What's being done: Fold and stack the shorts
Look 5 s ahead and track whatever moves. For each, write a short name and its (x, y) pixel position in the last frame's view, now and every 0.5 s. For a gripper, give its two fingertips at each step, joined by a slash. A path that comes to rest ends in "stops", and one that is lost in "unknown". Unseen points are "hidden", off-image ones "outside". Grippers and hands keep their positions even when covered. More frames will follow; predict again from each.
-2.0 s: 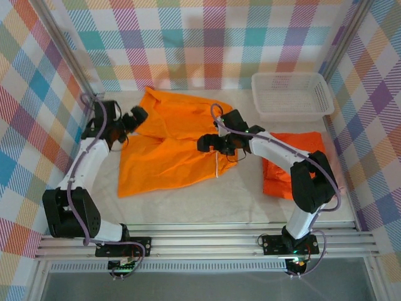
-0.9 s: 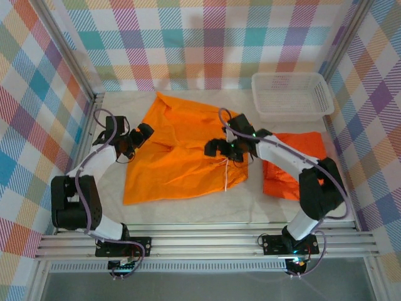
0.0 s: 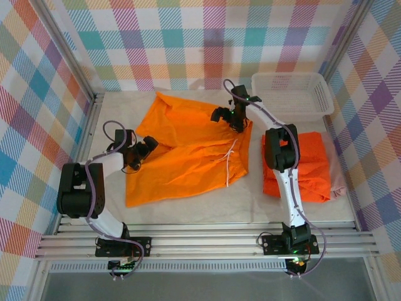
robot's left gripper: (142, 160)/(155, 145) (125, 164)/(137, 145) (122, 205)/(132, 186) (127, 210)/(135, 196) (129, 209)/(135, 200) (130, 207)/(134, 201) (131, 195)/(131, 195) (116, 165)/(116, 165) (100, 139)/(101, 139) (113, 124)/(113, 124) (133, 111)/(133, 110)
robot's right gripper: (214, 121)/(231, 129) (215, 118)/(233, 126) (230, 148)/(247, 155) (236, 161)/(250, 168) (233, 167)/(245, 173) (234, 171)/(240, 175) (238, 171)/(239, 171) (239, 158)/(240, 158) (240, 150)/(240, 150) (244, 150)/(244, 150) (245, 149)/(245, 149)

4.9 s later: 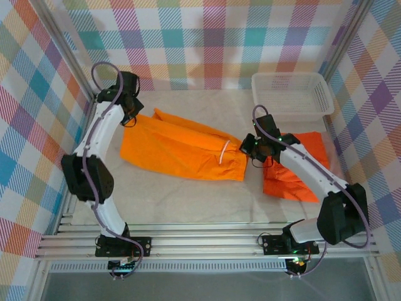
robot's left gripper: (129, 113)/(129, 113) (145, 107)/(153, 100) (144, 110)/(159, 95) (159, 129)/(172, 115) (164, 113)/(176, 99) (163, 117)/(176, 104) (159, 117)/(173, 105) (158, 151)/(172, 139) (151, 165)/(166, 154) (147, 158)/(163, 147) (146, 160)/(162, 148)
robot's right gripper: (244, 149)/(244, 150) (246, 141)/(255, 148) (220, 129)/(236, 140) (210, 140)/(227, 151) (220, 132)/(235, 144) (221, 132)/(236, 145) (228, 140)/(243, 152) (226, 148)/(242, 159) (230, 147)/(248, 156) (231, 153)/(247, 158) (234, 157)/(240, 159)

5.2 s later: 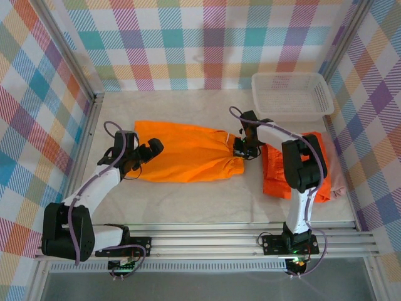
orange drawstring shorts: (182, 153) (192, 152) (199, 152) (206, 152) (212, 152) (212, 154) (212, 157) (208, 159) (199, 161) (206, 158) (211, 156)
robot's left gripper: (144, 158)/(160, 147) (142, 156)/(158, 144) (144, 156)/(160, 144) (156, 151)/(169, 139) (170, 164)/(185, 153) (186, 175)/(201, 166) (188, 172)/(204, 163) (171, 166)/(185, 155) (174, 173)/(188, 162) (186, 171)/(200, 162) (190, 174)/(206, 166)
robot's right gripper: (236, 157)/(237, 157) (246, 146)/(247, 146) (252, 137)/(253, 137) (255, 132)/(256, 132) (258, 130)/(259, 129) (261, 125)/(262, 124) (248, 127)/(249, 127) (233, 128)/(235, 128) (214, 138)/(215, 138) (214, 138)/(215, 138) (252, 111)/(253, 111)

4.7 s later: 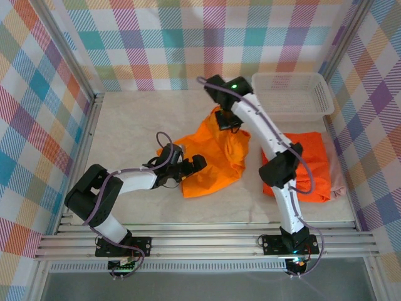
orange drawstring shorts: (209, 157) (212, 155) (211, 156) (207, 159) (206, 159) (207, 160) (206, 163) (204, 165) (204, 166) (201, 165) (198, 165)
robot's left gripper: (190, 173)/(205, 164) (186, 171)/(202, 163) (173, 171)/(189, 161) (160, 171)/(176, 160) (171, 156)/(185, 144) (199, 141)/(209, 127) (185, 146)/(196, 132) (189, 129)/(200, 117) (197, 175)/(210, 163) (190, 175)/(203, 165) (189, 175)/(203, 166)
robot's right gripper: (232, 126)/(234, 126) (253, 111)/(254, 110) (225, 127)/(226, 126) (189, 153)/(197, 150) (204, 135)/(222, 139) (212, 141)/(226, 153) (210, 161)/(223, 174) (216, 141)/(234, 149) (233, 147)/(252, 154) (218, 162)/(234, 167) (215, 164)/(228, 167)

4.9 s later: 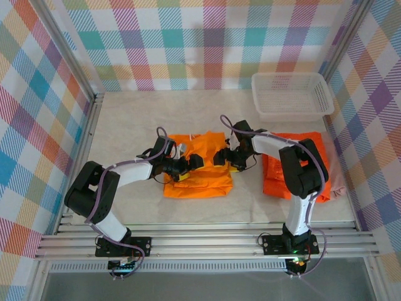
orange drawstring shorts: (198, 165) (197, 165) (197, 165) (203, 165) (221, 164) (240, 165) (256, 161) (281, 153) (289, 154) (291, 157) (290, 158)
robot's left gripper: (189, 175)/(203, 166) (188, 175)/(202, 167) (188, 175)/(202, 167) (182, 166)/(196, 158) (179, 163)/(193, 154) (179, 162)/(194, 154) (180, 161)/(194, 153) (180, 162)/(194, 153) (180, 162)/(194, 153) (177, 159)/(192, 151) (174, 155)/(189, 147)
robot's right gripper: (215, 166)/(227, 170) (217, 163)/(231, 165) (215, 166)/(222, 167) (222, 161)/(222, 161) (243, 155)/(243, 155) (254, 151)/(254, 151) (268, 143)/(269, 142) (293, 133)/(294, 133) (318, 135)/(319, 135) (312, 136)/(334, 138) (269, 147)/(284, 161)

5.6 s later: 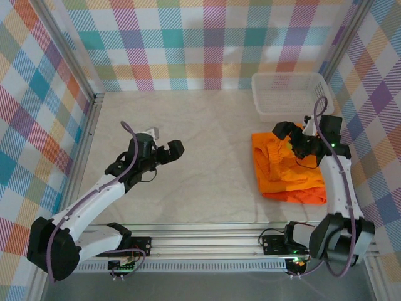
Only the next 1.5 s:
robot's left gripper: (162, 152)/(180, 145) (126, 147)/(149, 143) (114, 147)/(136, 140) (116, 153)/(137, 147)
robot's right gripper: (273, 131)/(286, 144) (264, 146)/(283, 149) stops

